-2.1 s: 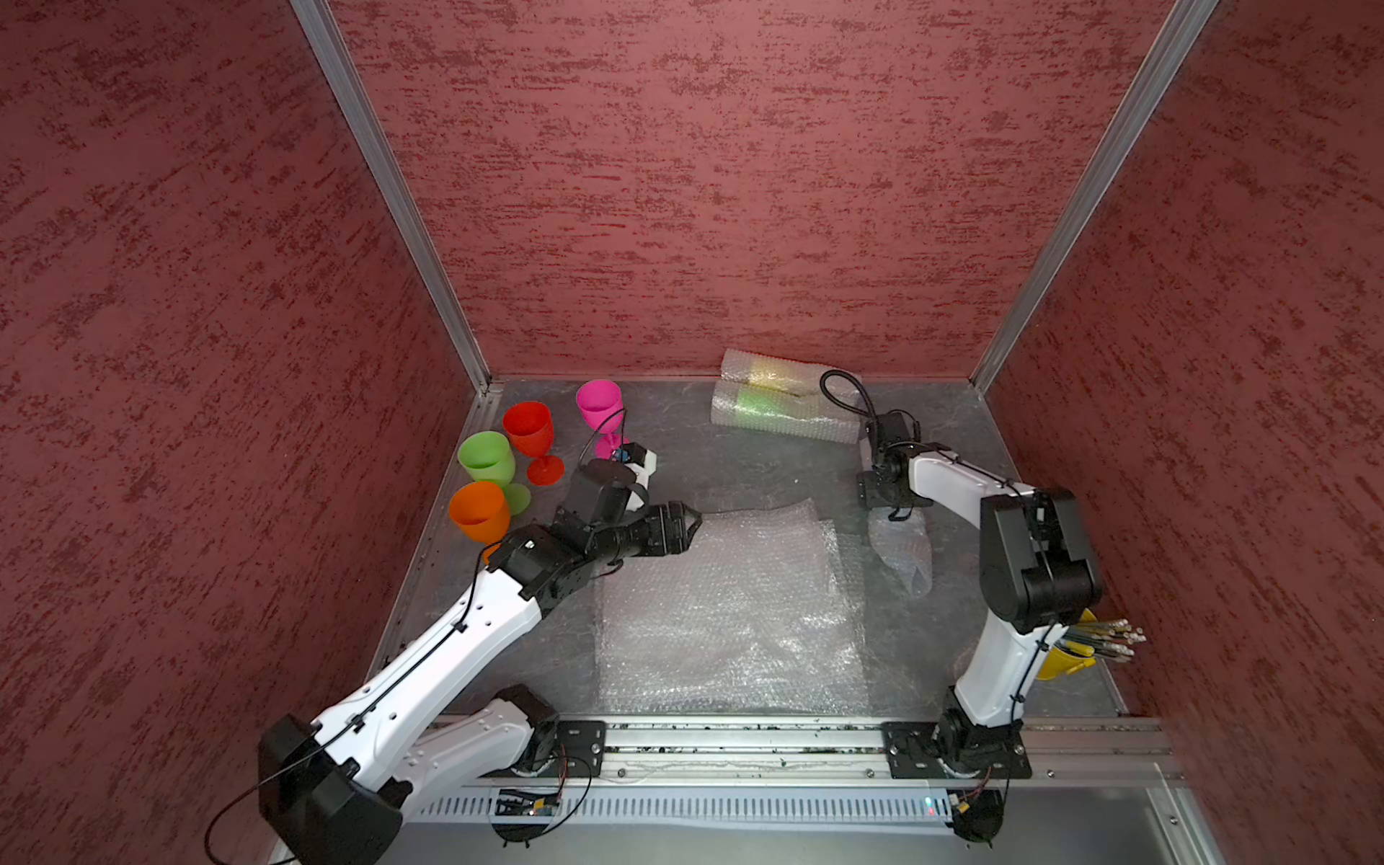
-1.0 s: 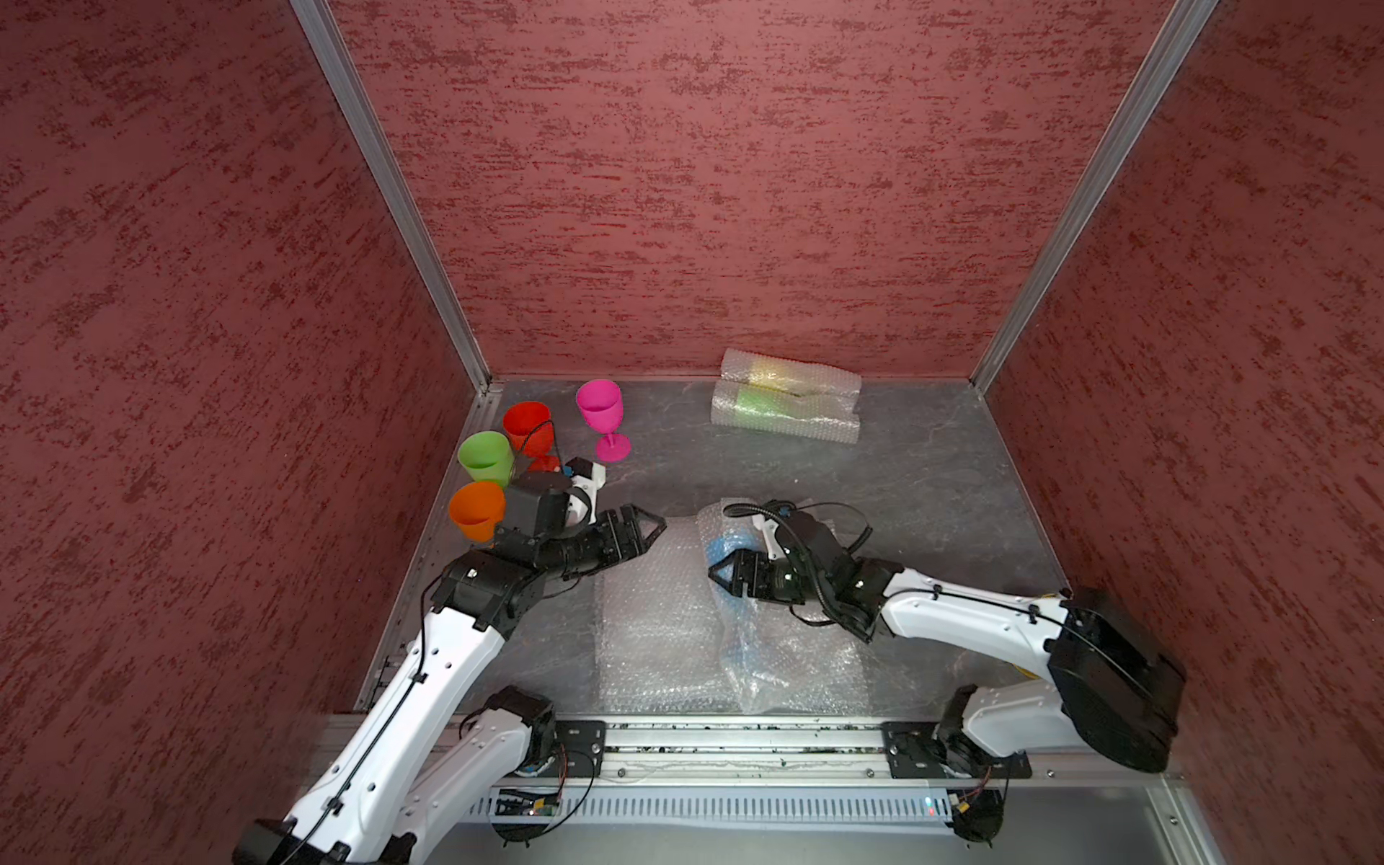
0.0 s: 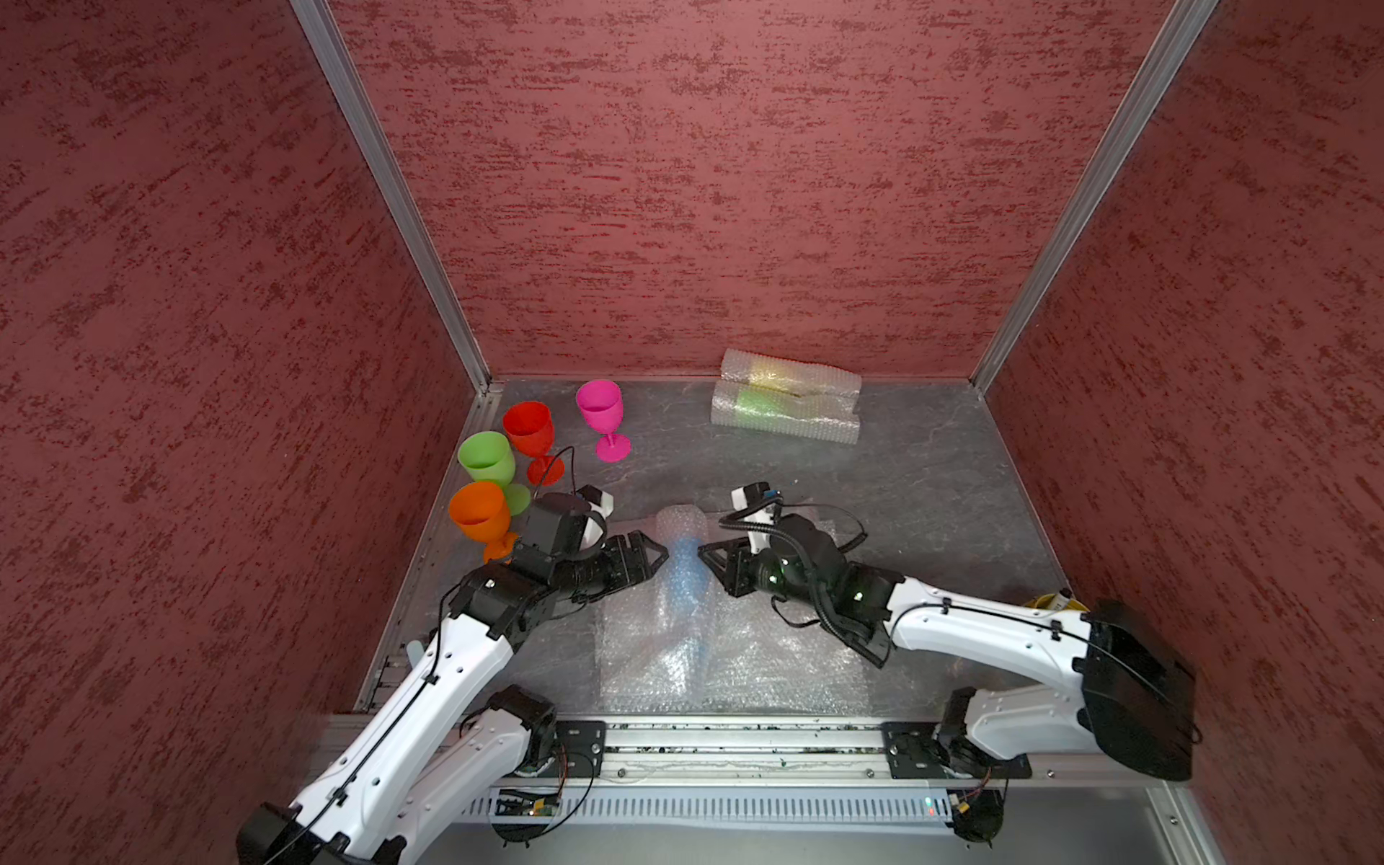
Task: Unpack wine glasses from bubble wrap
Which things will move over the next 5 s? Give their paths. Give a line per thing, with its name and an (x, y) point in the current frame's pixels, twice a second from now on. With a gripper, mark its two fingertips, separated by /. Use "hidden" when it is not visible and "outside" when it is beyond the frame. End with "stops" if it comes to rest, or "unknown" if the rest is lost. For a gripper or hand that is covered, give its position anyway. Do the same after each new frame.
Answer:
blue wine glass: (683, 590) (681, 588) (710, 583) (736, 591) (744, 596) (750, 595) (755, 589) (755, 588) (755, 590) (752, 588) (745, 584)
clear bubble wrap sheet: (681, 601) (679, 599) (709, 597) (738, 603) (750, 607) (756, 605) stops
robot's left gripper: (630, 569)/(666, 554) (623, 568)/(660, 552) (639, 594)/(678, 580) (677, 610)/(718, 606) (701, 604)/(743, 607) (705, 601)/(745, 603) (705, 597)/(742, 596) (731, 603)/(765, 601) (744, 614)/(767, 613) (740, 610)/(741, 610) (729, 592)/(730, 592)
robot's right gripper: (697, 553)/(704, 551) (679, 600)/(685, 598) (727, 616)/(732, 614) (751, 613)/(756, 611) (747, 582)/(770, 575) (760, 600)/(768, 597) (769, 589)/(770, 589) (767, 596)/(768, 595) (764, 591)/(765, 590) (773, 585)/(774, 585) (793, 574)/(794, 573)

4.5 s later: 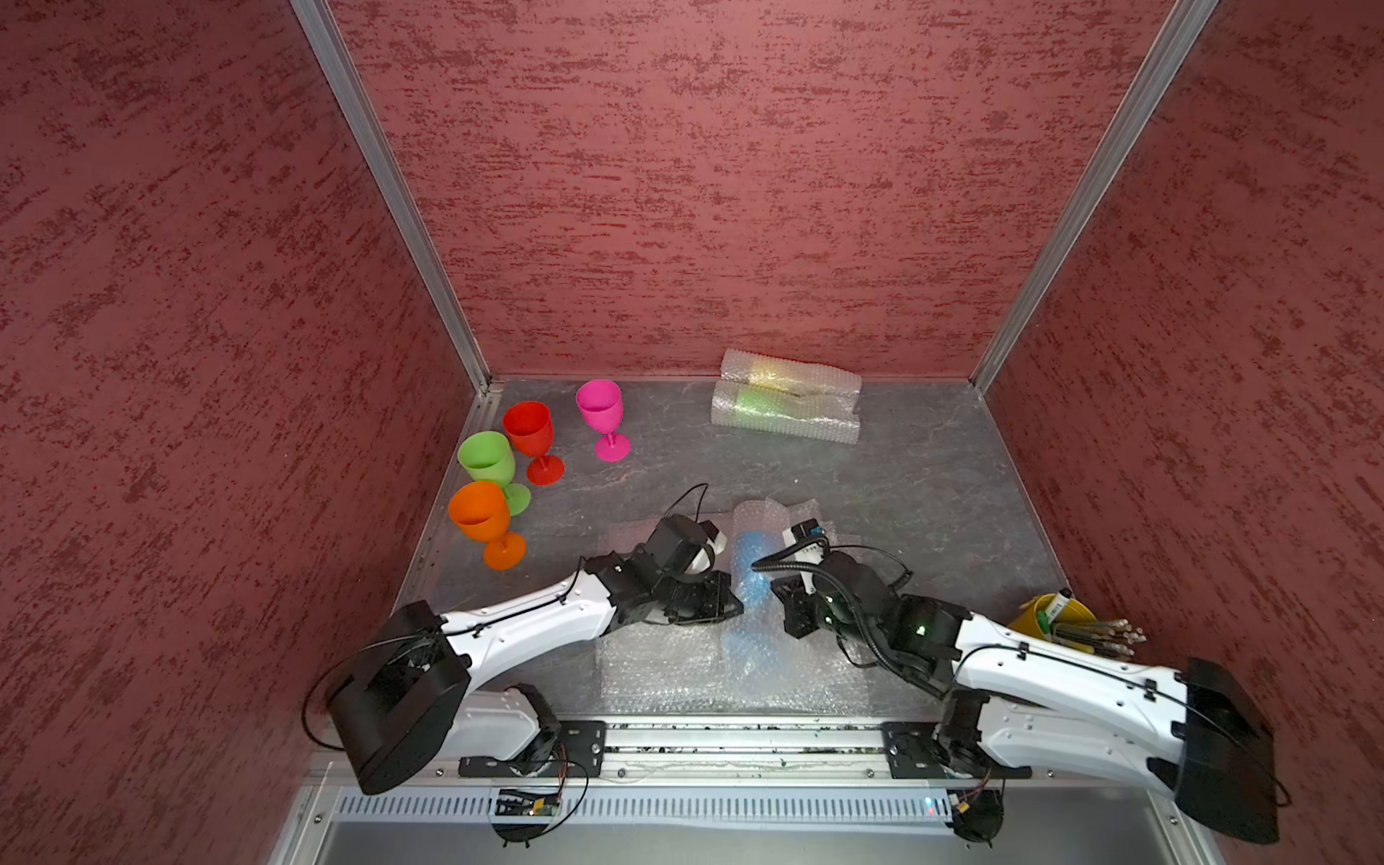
clear bubble wrap sheet: (759, 599) (755, 596) (751, 592) (746, 593) (743, 599) (739, 603) (731, 607) stops
robot's left gripper: (740, 610)/(741, 610) (729, 592)/(730, 592) (710, 592)/(711, 592) (712, 609)/(713, 609) (693, 615)/(720, 615) (657, 597)/(688, 590) (639, 570)/(672, 563) (606, 556)/(640, 549) (602, 558)/(636, 551) (639, 609)/(669, 595) (639, 617)/(669, 599)
robot's right gripper: (773, 585)/(774, 585) (793, 574)/(794, 573) (807, 566)/(808, 566) (809, 571)/(810, 570) (808, 601)/(826, 599) (796, 579)/(826, 577) (777, 576)/(787, 573) (695, 579)/(700, 577) (648, 576)/(664, 569) (785, 552)/(788, 552) (807, 574)/(814, 575)

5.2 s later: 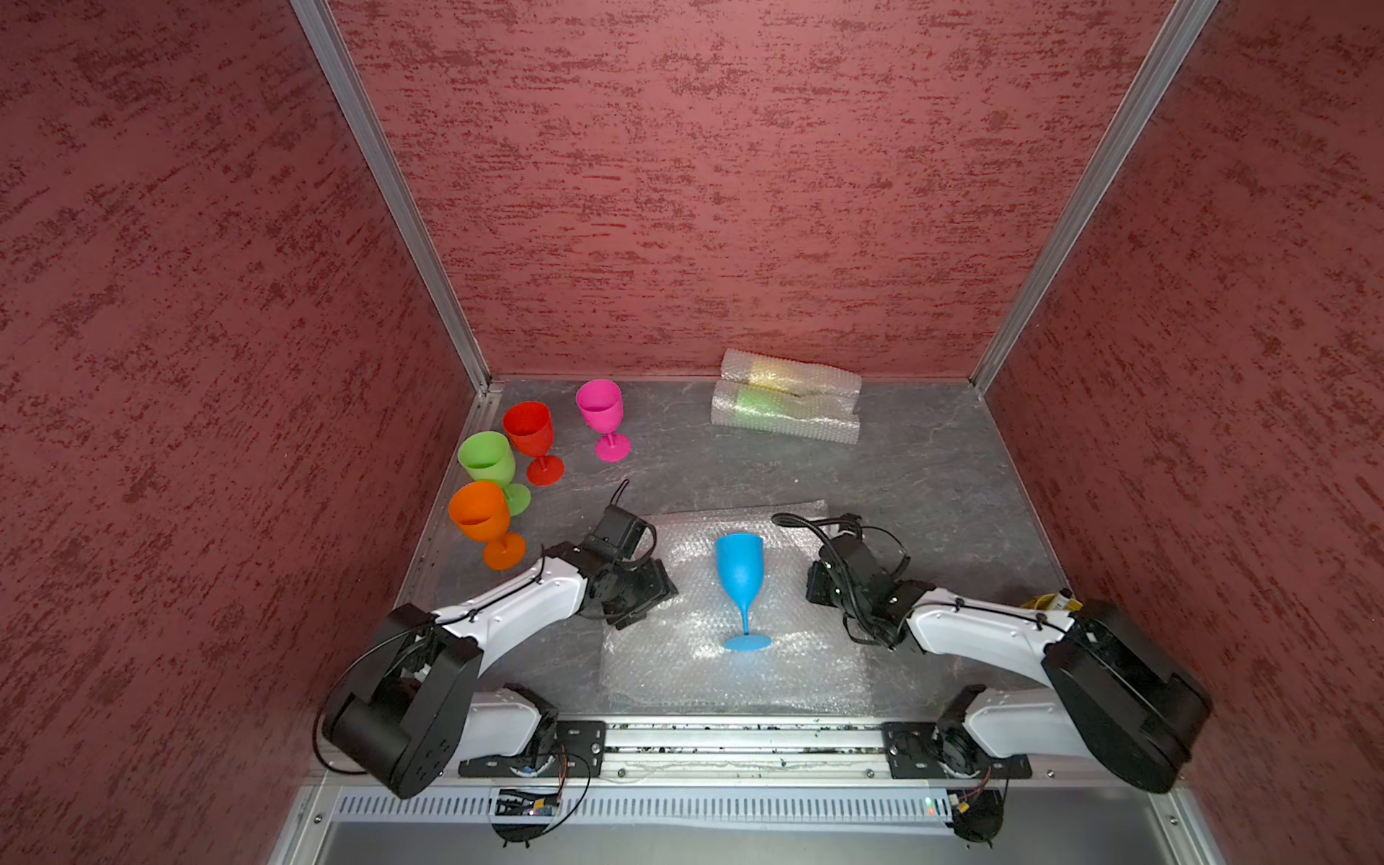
blue wine glass: (742, 588) (755, 584) (754, 584) (749, 585) (741, 571) (729, 534) (716, 497) (697, 455) (673, 422) (660, 418) (655, 420)
robot's left gripper: (647, 613)/(676, 593) (646, 577)/(695, 556) (712, 558)/(768, 552) (717, 561)/(770, 558) (716, 559)/(758, 554) (704, 516)/(746, 510) (689, 483)/(728, 485) (672, 422)/(709, 426) (639, 407)/(674, 408) (639, 395)/(675, 396) (629, 394)/(673, 395)
robot's right gripper: (810, 571)/(819, 573) (822, 552)/(853, 559) (841, 525)/(886, 541) (842, 542)/(886, 559) (845, 540)/(887, 557) (850, 539)/(891, 556) (850, 532)/(892, 547) (842, 528)/(885, 541) (830, 528)/(874, 539) stops

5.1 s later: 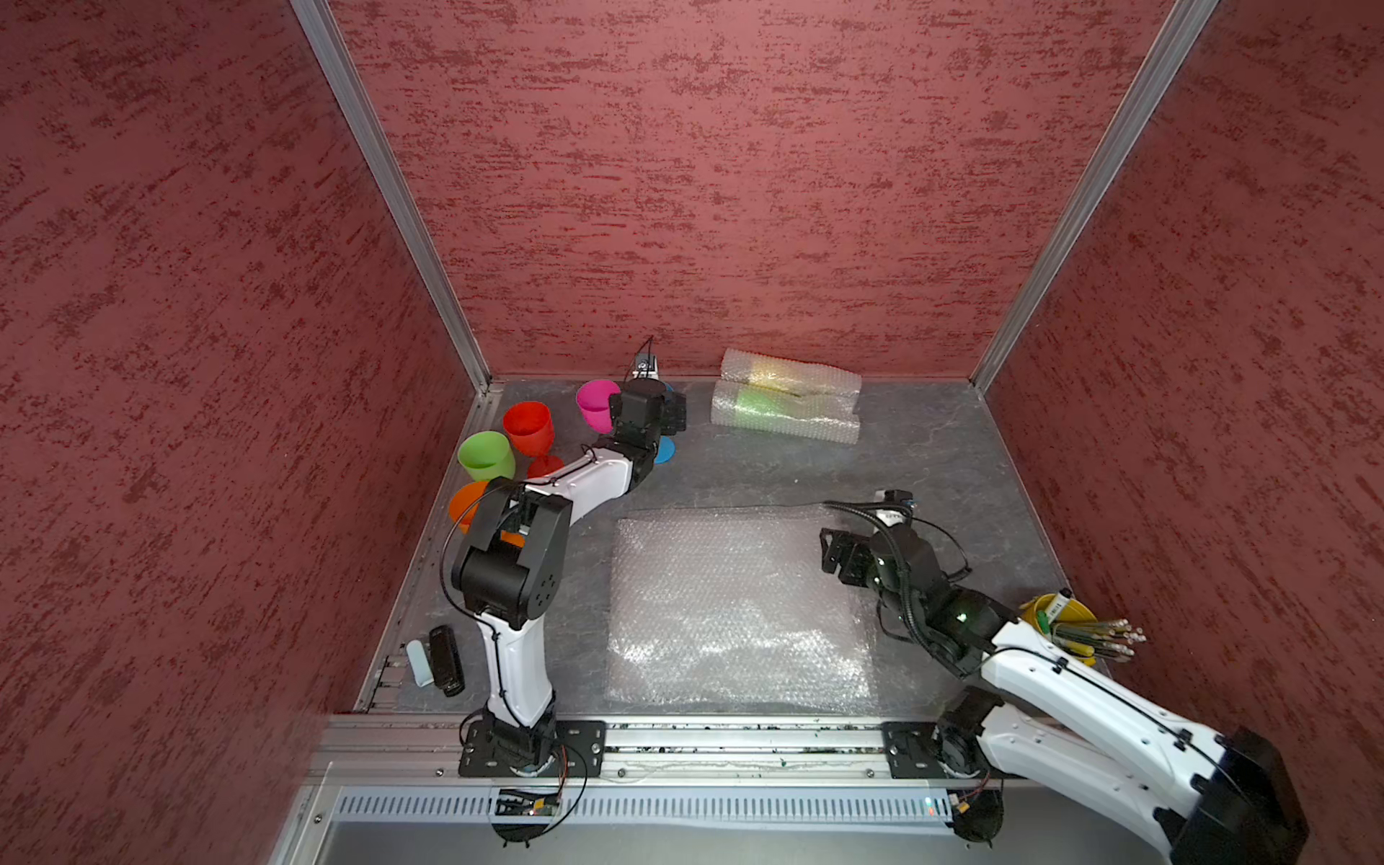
bubble-wrapped yellow wine glass: (792, 378) (792, 378) (792, 378) (792, 378) (792, 378) (792, 380) (788, 394) (785, 400) stops
bubble-wrapped green wine glass: (785, 413) (785, 413) (785, 413) (785, 413) (785, 413) (785, 413) (776, 429) (772, 436) stops
robot's left gripper: (628, 393)/(674, 394) (616, 377)/(667, 375) (610, 424)/(659, 407) (647, 520)/(694, 514) stops
robot's right gripper: (823, 532)/(869, 541) (827, 512)/(873, 522) (795, 436)/(845, 446) (764, 381)/(808, 375) (804, 343)/(839, 350) (799, 346)/(826, 355) (786, 388)/(814, 393) (772, 342)/(814, 339) (771, 366)/(807, 365) (766, 390)/(802, 383) (762, 399)/(798, 386)

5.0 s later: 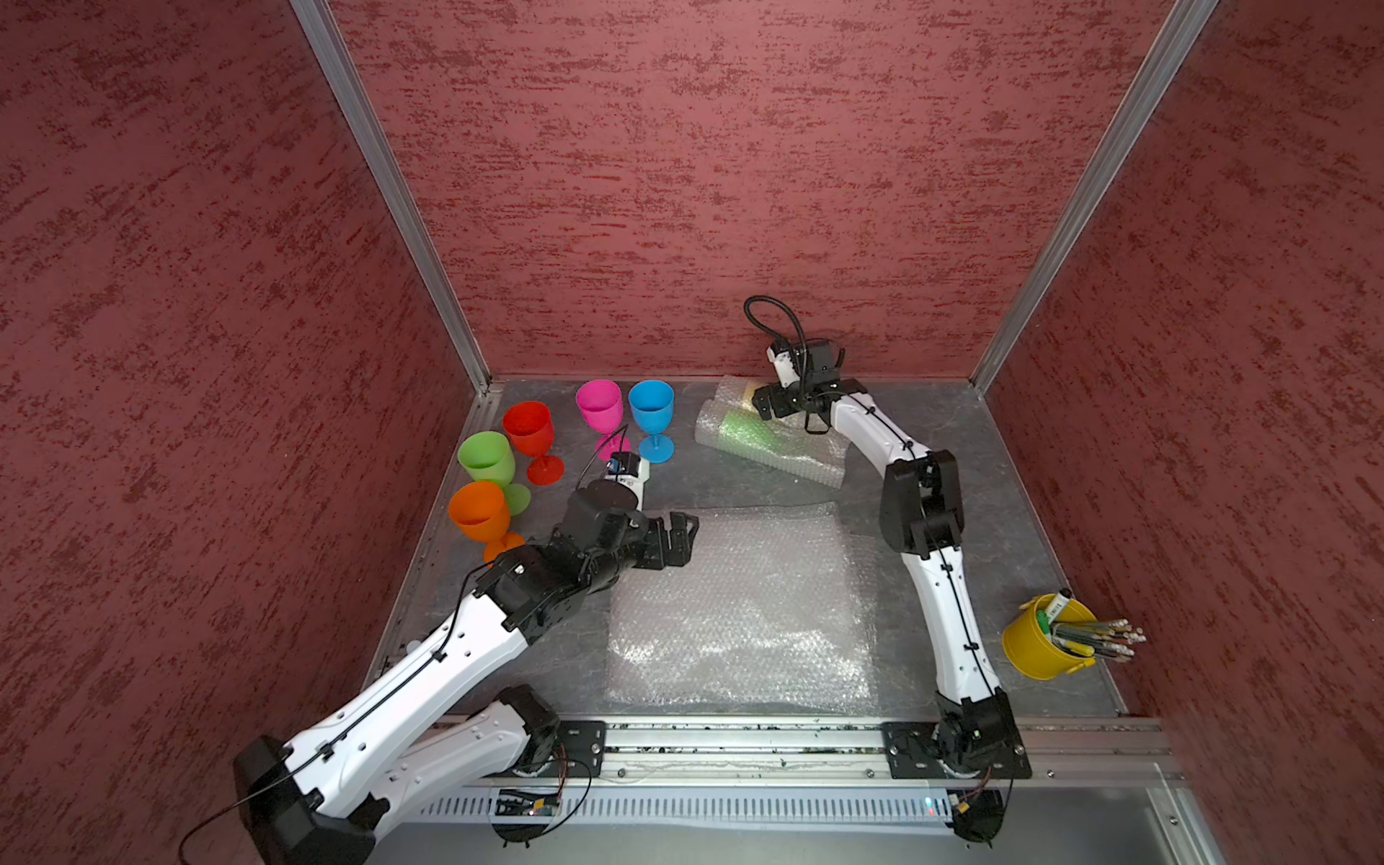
bubble-wrapped yellow wine glass: (783, 409) (796, 411) (801, 420) (820, 424) (858, 420) (872, 394) (887, 368) (809, 483) (741, 577) (715, 584) (692, 593)
robot's left gripper: (642, 520)/(696, 522) (641, 519)/(695, 520) (643, 521)/(697, 521) (645, 521)/(697, 521) (646, 521)/(698, 520) (646, 522)/(698, 521) (637, 521)/(689, 519) (616, 548)/(668, 540) (607, 562)/(656, 546) stops
robot's right gripper: (762, 399)/(798, 386) (776, 392)/(813, 398) (776, 412)/(816, 414) (795, 406)/(830, 411) (823, 420)/(864, 433) (845, 428)/(873, 430) (869, 364)/(903, 371) (778, 507)/(798, 520) (706, 565)/(723, 588) (704, 546)/(732, 574) (682, 557)/(723, 570)

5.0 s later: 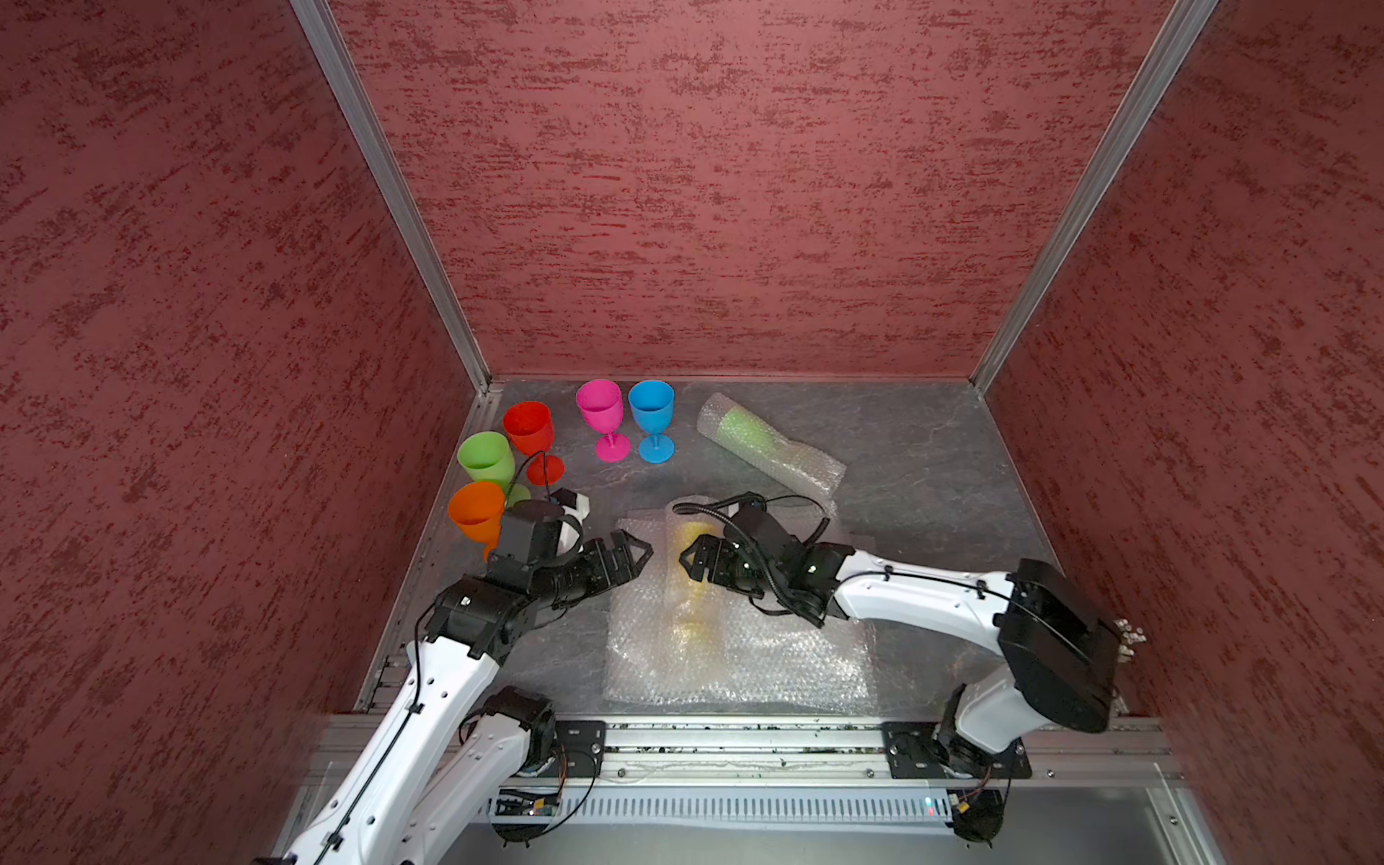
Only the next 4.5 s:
bubble-wrapped yellow wine glass: (692, 593) (688, 593) (683, 584) (782, 592) (819, 594) (770, 597) (759, 593) stops
robot's left gripper: (606, 571)/(650, 550) (606, 570)/(650, 549) (604, 568)/(648, 548) (604, 568)/(647, 548) (605, 566)/(648, 547) (607, 567)/(650, 549) (662, 599)/(709, 591) (706, 587)/(747, 578) (730, 580)/(759, 572) (743, 582)/(760, 576)
robot's right gripper: (682, 557)/(723, 570) (675, 568)/(708, 575) (677, 560)/(703, 565) (752, 552)/(787, 553) (770, 574)/(827, 570) (784, 526)/(831, 536) (766, 557)/(792, 556) (759, 563)/(780, 559) (759, 572)/(777, 568) (756, 578)/(774, 573)

